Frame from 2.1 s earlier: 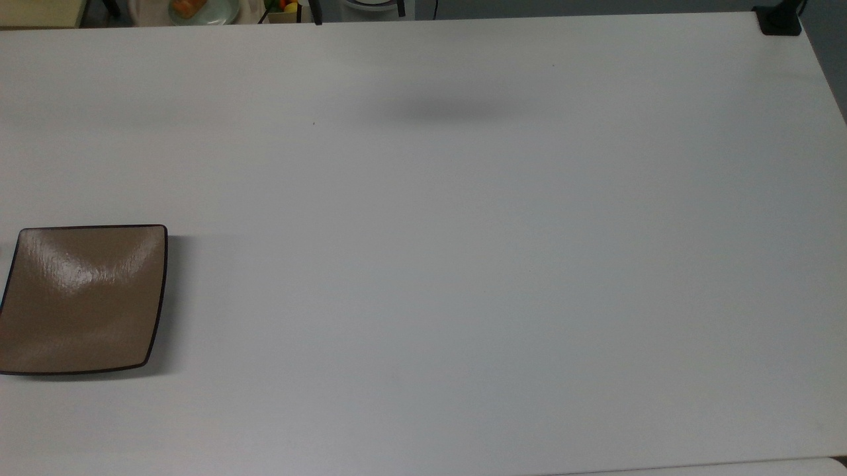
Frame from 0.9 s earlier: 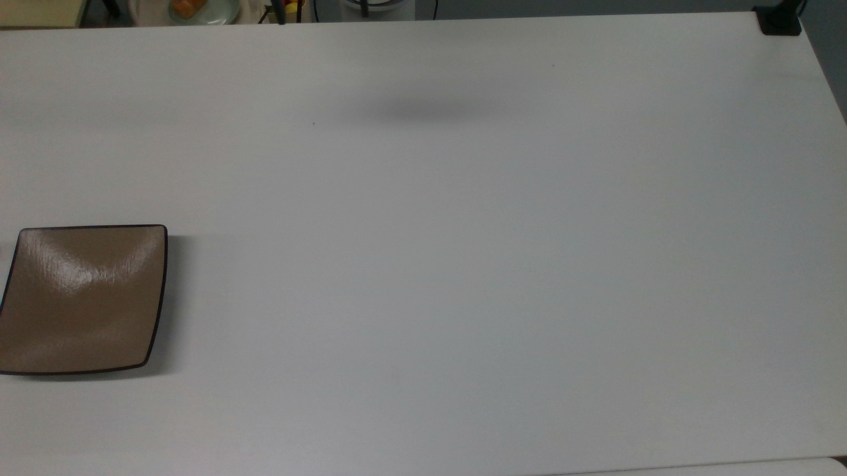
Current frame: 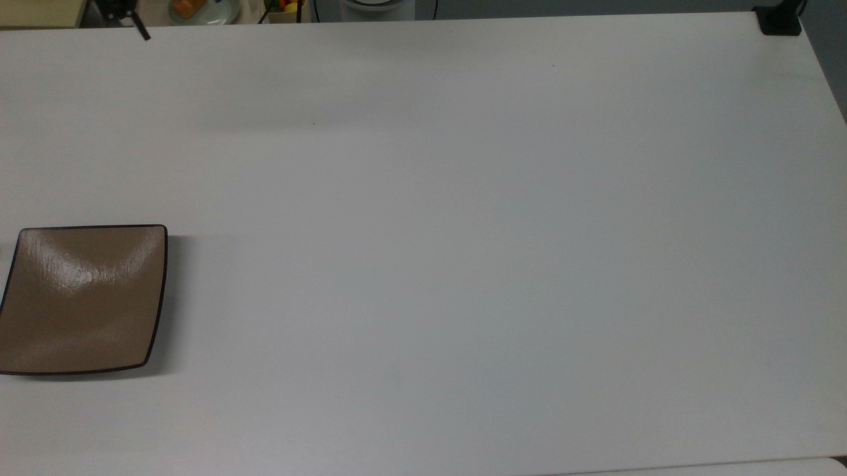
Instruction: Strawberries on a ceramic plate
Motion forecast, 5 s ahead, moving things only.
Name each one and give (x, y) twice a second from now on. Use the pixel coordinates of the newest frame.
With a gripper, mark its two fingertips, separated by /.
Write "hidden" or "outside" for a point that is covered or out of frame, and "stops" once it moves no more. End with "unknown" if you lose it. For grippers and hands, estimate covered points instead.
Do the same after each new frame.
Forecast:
gripper: (150, 35)/(215, 3) (77, 91)/(143, 64) (15, 140)/(85, 123) outside/(57, 171) outside/(33, 209) outside/(12, 231) outside/(6, 239) outside/(8, 256) outside outside outside

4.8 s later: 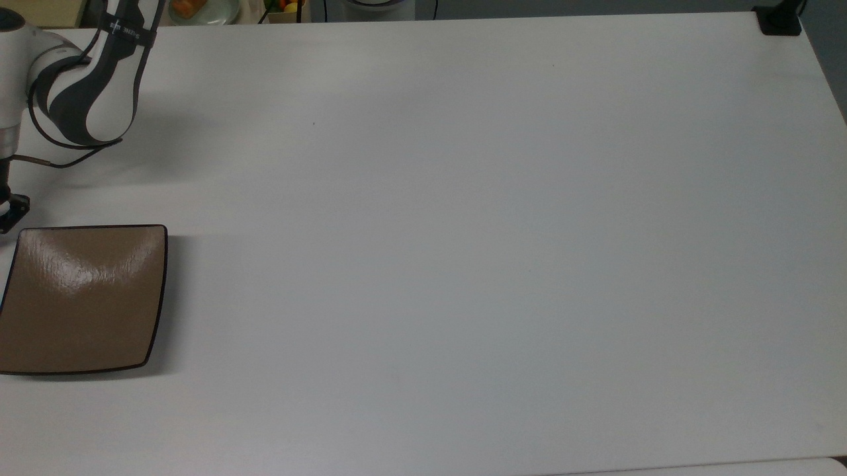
red strawberry: hidden hidden hidden hidden (46, 287) (74, 292) (83, 296) stops
gripper: outside outside outside outside (16, 290)/(37, 295) (61, 299)/(80, 304) (62, 296)/(95, 304) (44, 284)/(109, 298) (37, 220)/(104, 231) (91, 103)/(159, 105) (184, 28)/(257, 22)

